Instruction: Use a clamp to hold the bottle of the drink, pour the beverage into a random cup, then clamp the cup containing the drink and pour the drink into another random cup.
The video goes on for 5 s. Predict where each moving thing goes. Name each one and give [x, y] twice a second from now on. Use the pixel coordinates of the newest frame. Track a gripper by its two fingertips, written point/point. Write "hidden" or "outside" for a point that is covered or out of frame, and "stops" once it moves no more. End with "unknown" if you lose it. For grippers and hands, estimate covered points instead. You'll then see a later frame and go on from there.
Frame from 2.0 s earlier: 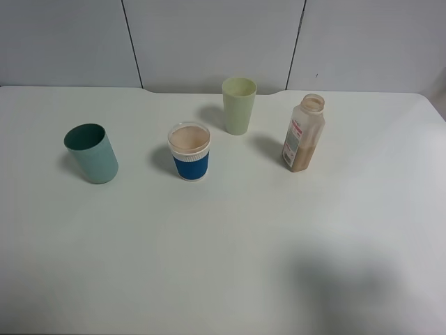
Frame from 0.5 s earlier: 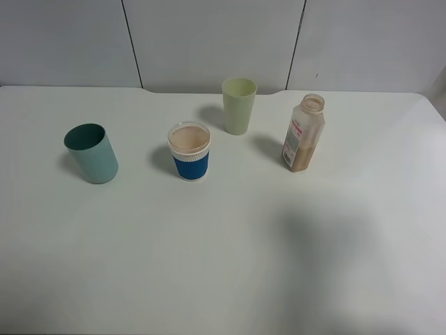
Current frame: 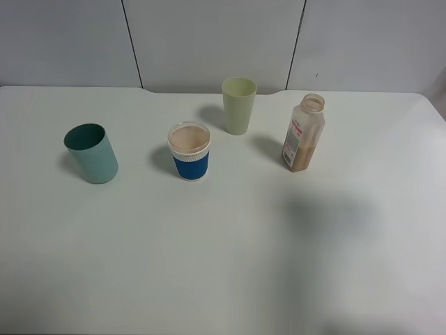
black robot gripper: outside outside [410, 144]/[443, 136] [346, 155]/[394, 147] [325, 172]/[376, 161] [321, 181]/[370, 171] [320, 174]/[369, 166] [314, 188]/[362, 179] [306, 166]/[355, 158] [296, 153]/[345, 145] [288, 153]/[335, 141]

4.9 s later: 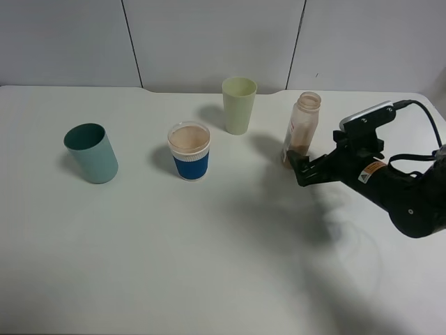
clear drink bottle: [300, 131] [300, 131] [300, 131] [302, 130] [303, 129] [297, 129] [291, 116] [286, 107] [287, 108] [288, 106] [285, 104]
black robot gripper: [289, 151]/[337, 140] [285, 159]/[332, 147] [277, 157]/[324, 147] [280, 145]/[317, 140] [285, 140]/[314, 140] [279, 141]/[308, 140] [273, 131]/[303, 128] [269, 125]/[299, 121] [271, 126]/[300, 122] [272, 124]/[302, 120] [269, 124]/[299, 118]

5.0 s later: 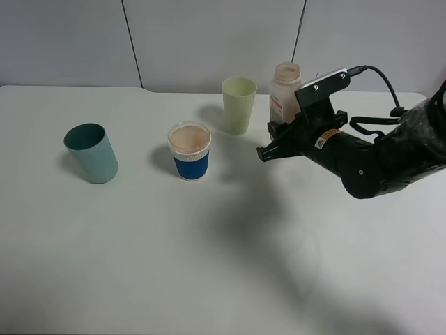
clear drink bottle: [285, 104] [270, 106] [252, 89] [234, 81] [222, 84] [219, 84] [212, 76] [211, 86] [220, 89] [224, 96] [225, 104]
black robot gripper: [269, 124]/[299, 118] [256, 129]/[285, 117] [240, 114]/[268, 100] [226, 106]/[252, 90] [217, 108]/[243, 91] [213, 109]/[240, 91] [207, 101]/[234, 83] [209, 108]/[233, 89] [219, 110]/[241, 90] [223, 115]/[242, 93] [226, 121]/[242, 97]

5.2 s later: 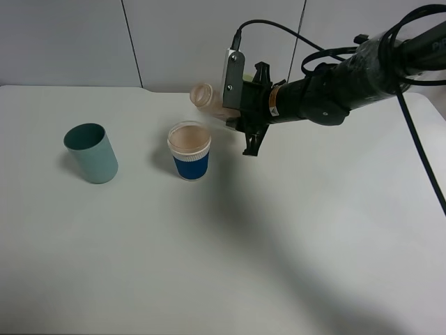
clear drink bottle: [226, 107] [225, 109] [224, 112] [220, 96] [220, 99] [223, 102] [222, 104] [224, 105] [227, 102] [227, 104] [223, 96]
black robot gripper: [227, 124]/[242, 99] [227, 125]/[240, 99] [225, 128]/[236, 100] [223, 112]/[233, 85] [224, 114]/[232, 87] [228, 116]/[233, 89] [227, 119]/[229, 91] [231, 119]/[232, 90] [235, 115]/[234, 86] [236, 116]/[232, 89] [235, 110]/[229, 81]

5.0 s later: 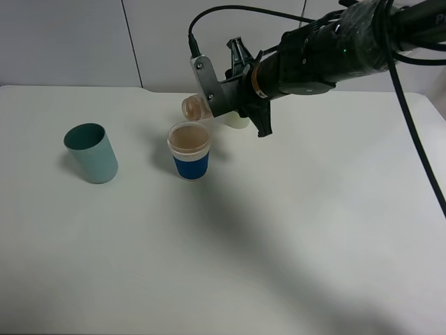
clear drink bottle: [223, 96] [224, 97] [226, 98] [227, 98] [228, 98] [228, 93] [229, 86] stops
black robot gripper: [235, 110]/[229, 81] [237, 109]/[229, 81] [239, 109]/[230, 82] [241, 109]/[230, 82] [241, 109]/[231, 82] [242, 104]/[231, 77] [243, 96]/[232, 70] stops

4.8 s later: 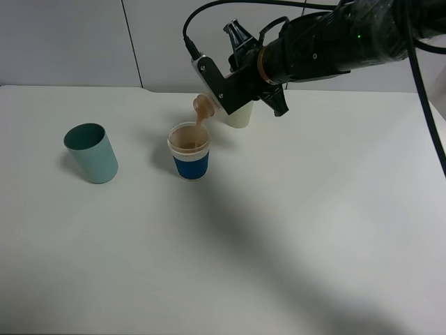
clear drink bottle: [230, 86] [229, 86] [229, 85] [228, 84] [227, 84] [222, 84] [222, 84] [222, 84] [222, 84] [213, 87] [217, 87]
black robot gripper: [245, 94]/[231, 69] [244, 94]/[229, 69] [244, 94]/[229, 68] [244, 93]/[228, 68] [243, 92]/[227, 67] [239, 91]/[221, 67] [240, 90]/[220, 67] [240, 89]/[220, 66] [240, 89]/[220, 66] [232, 90]/[211, 69] [236, 88]/[212, 69]

